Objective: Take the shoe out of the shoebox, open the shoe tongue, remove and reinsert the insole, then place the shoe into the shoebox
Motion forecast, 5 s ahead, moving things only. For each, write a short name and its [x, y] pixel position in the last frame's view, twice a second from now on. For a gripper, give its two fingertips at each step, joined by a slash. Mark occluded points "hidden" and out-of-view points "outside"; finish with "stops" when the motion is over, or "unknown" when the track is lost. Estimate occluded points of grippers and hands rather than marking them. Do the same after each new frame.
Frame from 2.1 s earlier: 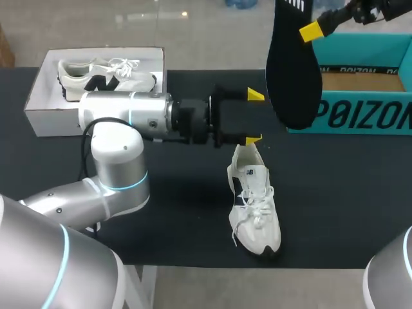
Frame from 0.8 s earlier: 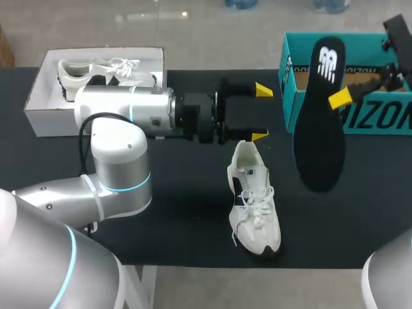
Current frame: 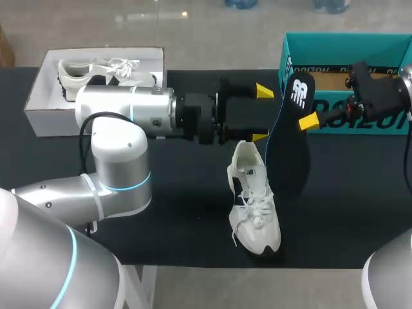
black and blue insole: [291, 137] [277, 127] [265, 118] [264, 115] [264, 115] [262, 120] [262, 124] [265, 126] [254, 126] stops
left gripper: [274, 95]/[268, 133] [266, 102]/[261, 138] [259, 108]/[255, 140] [259, 115]/[257, 130] [258, 120]/[257, 124] [257, 122]/[256, 126] [257, 124]/[256, 127] [259, 124]/[257, 128] [249, 122]/[247, 126] stops
right gripper: [300, 125]/[301, 128] [284, 113]/[286, 117] [271, 104]/[273, 107] [269, 103]/[271, 107] [267, 103]/[270, 107] [280, 98]/[286, 104] [300, 94]/[315, 98] [299, 88]/[323, 82] [303, 86]/[329, 77] stops

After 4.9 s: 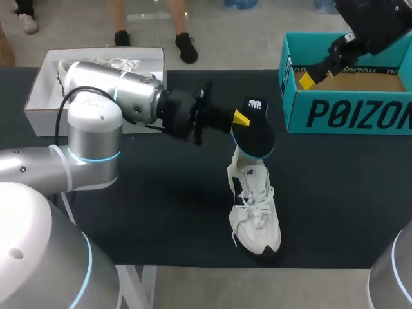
black and blue insole: [253, 127] [250, 122] [249, 121] [246, 120] [241, 117] [236, 115] [238, 109] [241, 104] [238, 104] [238, 104] [237, 108]
left gripper: [249, 123]/[247, 127] [245, 116]/[243, 122] [244, 115]/[243, 121] [242, 115]/[240, 121] [236, 115]/[235, 120] [230, 115]/[230, 118] [231, 108]/[231, 111] [234, 100]/[234, 102] [232, 97]/[232, 98] stops

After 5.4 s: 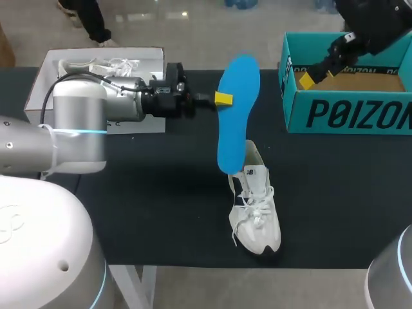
black and blue insole: [236, 111] [239, 111] [239, 111] [239, 111] [239, 111] [239, 111] [237, 109] [234, 104] [221, 113] stops
left gripper: [232, 102]/[232, 100] [234, 100]/[235, 97] [235, 101]/[236, 98] [235, 101]/[236, 98] [235, 101]/[236, 98] [235, 101]/[236, 98] [233, 100]/[233, 98] [228, 96]/[228, 97] [214, 111]/[214, 114] stops
right gripper: [302, 86]/[329, 76] [302, 86]/[329, 76] [302, 86]/[329, 76] [287, 87]/[322, 76] [272, 90]/[311, 79] [269, 87]/[309, 77] stops

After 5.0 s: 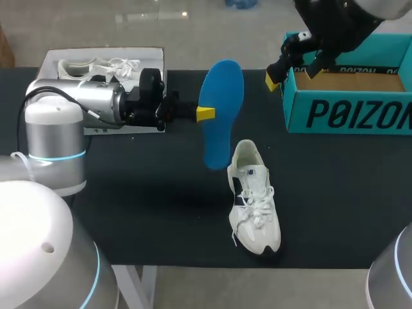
black and blue insole: [220, 112] [218, 116] [212, 129] [216, 129] [213, 133] [211, 138] [214, 143] [215, 143] [212, 140] [216, 130] [223, 121]
left gripper: [215, 111]/[215, 113] [212, 117]/[211, 121] [207, 128]/[205, 133] [210, 129]/[210, 134] [209, 131]/[207, 136] [208, 133]/[205, 139] [209, 138]/[207, 143] [211, 139]/[209, 143] [207, 137]/[205, 141] [211, 128]/[210, 132] [217, 121]/[217, 124]

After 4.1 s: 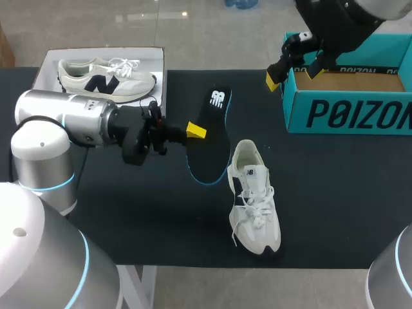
black and blue insole: [210, 137] [217, 128] [224, 119] [228, 114] stops
left gripper: [205, 135]/[204, 138] [212, 127]/[211, 130] [219, 119]/[218, 123] [223, 115]/[222, 118] stops
right gripper: [268, 87]/[308, 77] [268, 87]/[308, 77] [268, 87]/[308, 77] [268, 86]/[308, 76] [276, 88]/[312, 81] [286, 95]/[310, 97] [287, 99]/[298, 108] [276, 97]/[282, 110] [258, 95]/[262, 108] [240, 97]/[245, 110] [234, 103]/[238, 116]

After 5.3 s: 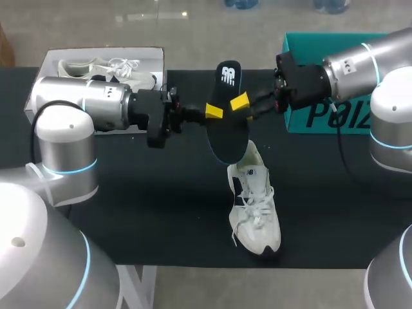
black and blue insole: [228, 114] [230, 113] [232, 112] [235, 111] [239, 111] stops
left gripper: [223, 115]/[222, 118] [221, 110]/[221, 120] [220, 106]/[219, 121] [213, 105]/[214, 130] [203, 108]/[202, 143] [202, 105]/[200, 141] [199, 104]/[195, 141] [192, 111]/[179, 150] [187, 123]/[169, 161] [186, 125]/[168, 162] [184, 128]/[168, 164]
right gripper: [232, 106]/[236, 118] [234, 107]/[237, 116] [236, 109]/[238, 114] [240, 110]/[241, 113] [244, 111]/[246, 114] stops

